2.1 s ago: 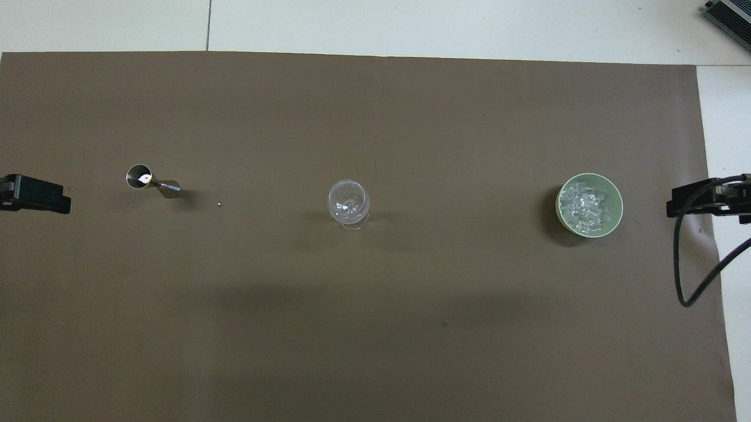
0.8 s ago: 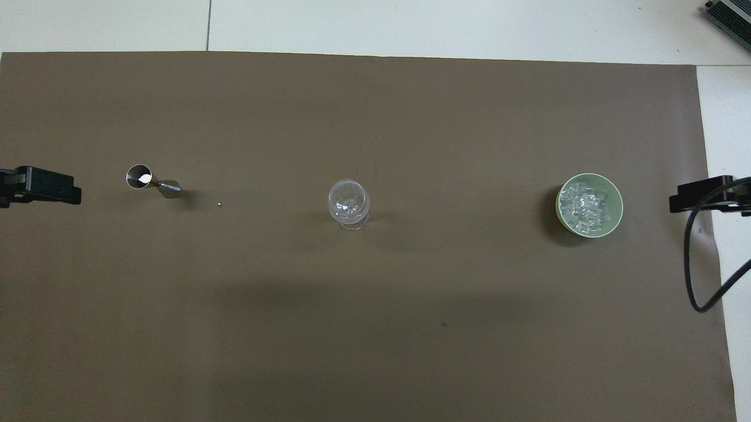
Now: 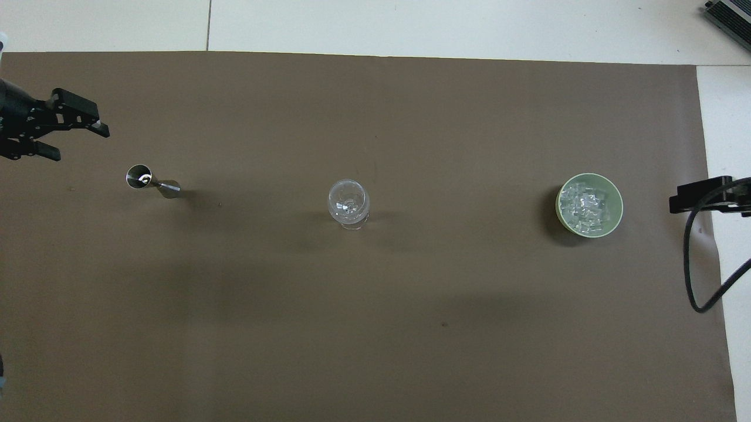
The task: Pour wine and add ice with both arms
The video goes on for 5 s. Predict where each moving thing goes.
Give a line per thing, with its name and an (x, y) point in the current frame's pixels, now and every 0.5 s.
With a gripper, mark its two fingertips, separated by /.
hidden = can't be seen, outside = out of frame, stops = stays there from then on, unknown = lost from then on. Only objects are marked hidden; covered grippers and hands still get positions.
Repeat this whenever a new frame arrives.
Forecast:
robot's left gripper: (104, 132)/(58, 154) (108, 112)/(89, 155) (107, 120)/(107, 166) (112, 142)/(119, 184) (115, 153)/(124, 194) (129, 164)/(143, 201) (145, 173)/(156, 212) (149, 179)/(161, 218) (152, 175)/(166, 214) (155, 175)/(167, 209) (158, 176)/(168, 203)

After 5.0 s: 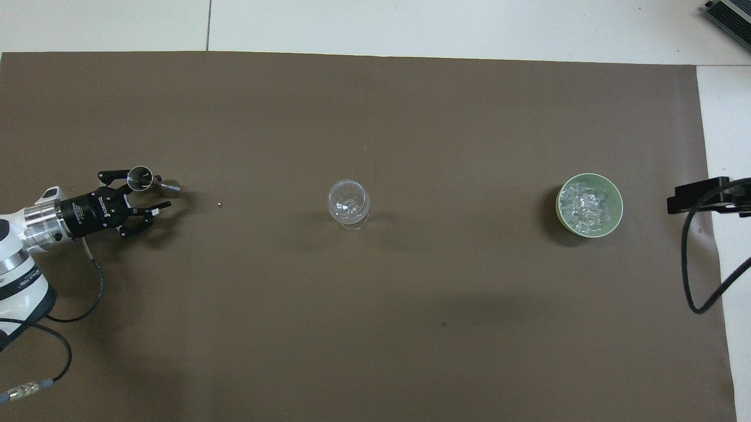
steel jigger: (154, 183) (156, 188) (154, 186) (147, 166) (171, 158) (213, 157) (261, 163) (295, 171) (312, 182) (319, 183) (322, 177)
robot's left gripper: (158, 177)/(168, 202) (163, 184)/(167, 193) (162, 183)/(166, 192) (150, 159)/(153, 169) (177, 147)/(181, 158) (219, 154)/(222, 166) (265, 161)/(269, 173) (301, 168)/(304, 180) (305, 175)/(307, 187) (314, 173)/(316, 185) (313, 162)/(316, 173)

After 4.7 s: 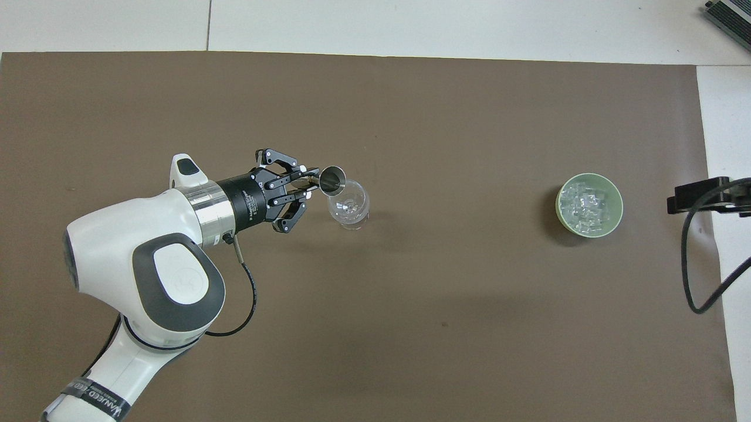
steel jigger: (322, 181) (322, 177) (318, 179) (316, 176) (309, 171) (308, 169) (312, 170) (317, 172) (320, 174) (317, 174) (282, 166)
robot's left gripper: (315, 168)/(317, 180) (313, 164)/(315, 175) (310, 165)/(311, 176) (309, 161)/(310, 172) (306, 158)/(305, 168) (303, 155)/(301, 164) (310, 158)/(307, 166) (318, 160)/(314, 167) (320, 161)/(315, 168) (318, 163)/(315, 171) (290, 151)/(290, 162)

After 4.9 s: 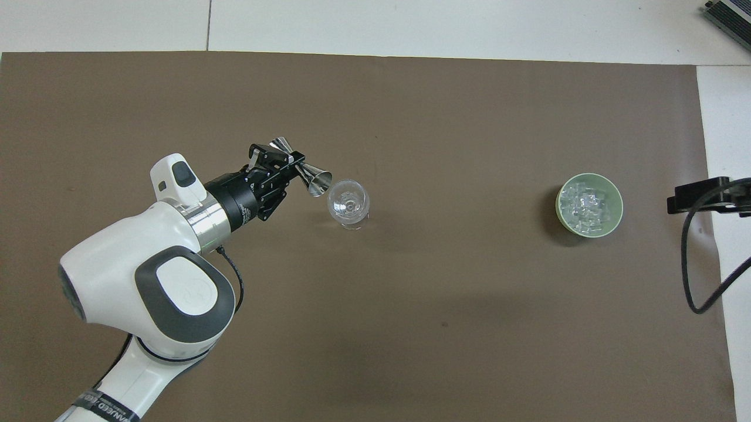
steel jigger: (302, 168) (214, 159) (139, 154) (115, 163) (129, 172) (144, 182) (145, 188) stops
robot's left gripper: (299, 153)/(298, 163) (221, 144)/(224, 156) (139, 143)/(146, 154) (122, 161)/(128, 169) (134, 169)/(140, 176) (148, 177)/(154, 184) (147, 178)/(155, 187) (133, 178)/(155, 204) (94, 186)/(112, 226) (48, 165)/(48, 209) (56, 113)/(25, 151)
robot's right gripper: (741, 209)/(673, 206) (745, 209)/(677, 207) (695, 193)/(636, 195) (661, 178)/(610, 191) (630, 179)/(588, 198) (608, 189)/(576, 205) (601, 194)/(578, 206) (599, 193)/(580, 203) (592, 196)/(583, 201) (599, 191)/(590, 195) (588, 184)/(577, 186)

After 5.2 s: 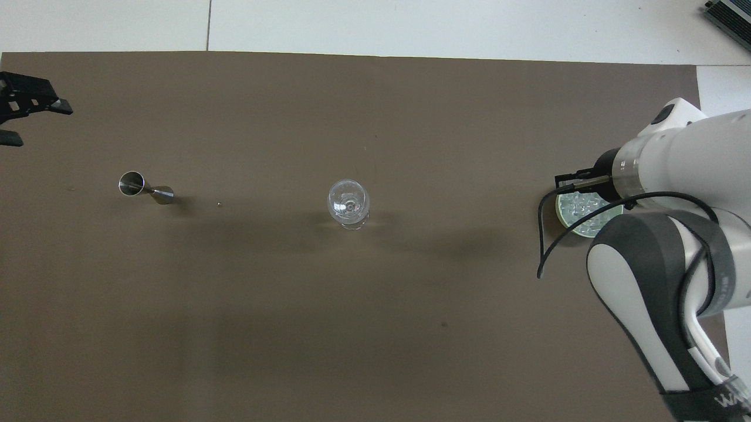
robot's left gripper: (64, 107)/(18, 137) (65, 141)/outside (60, 188)/outside (73, 191)/(4, 192) stops
robot's right gripper: (575, 182)/(563, 183) (491, 183)/(478, 182) (406, 177)/(393, 175) (355, 185)/(343, 183) (353, 184)/(341, 182) (348, 191)/(336, 190) (351, 192)/(334, 189) (357, 188)/(324, 182) (416, 181)/(361, 169) (516, 176)/(457, 164) (588, 181)/(524, 168)

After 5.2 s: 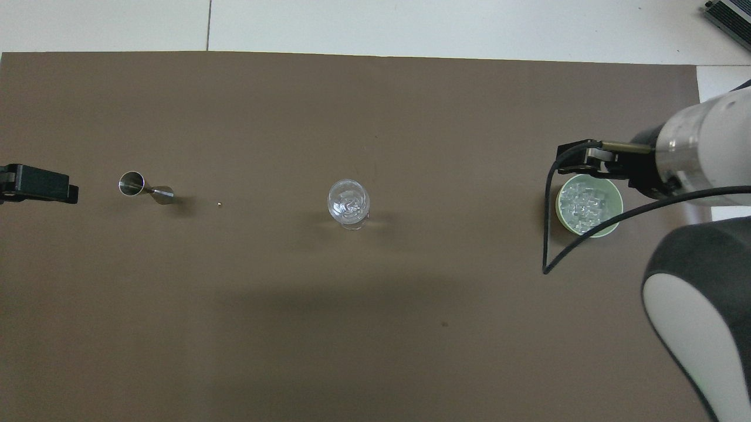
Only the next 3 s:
robot's right gripper: (629, 178)/(564, 166) (732, 194)/(663, 187) outside/(687, 207) (749, 217)/(681, 214) (743, 215)/(675, 213) stops

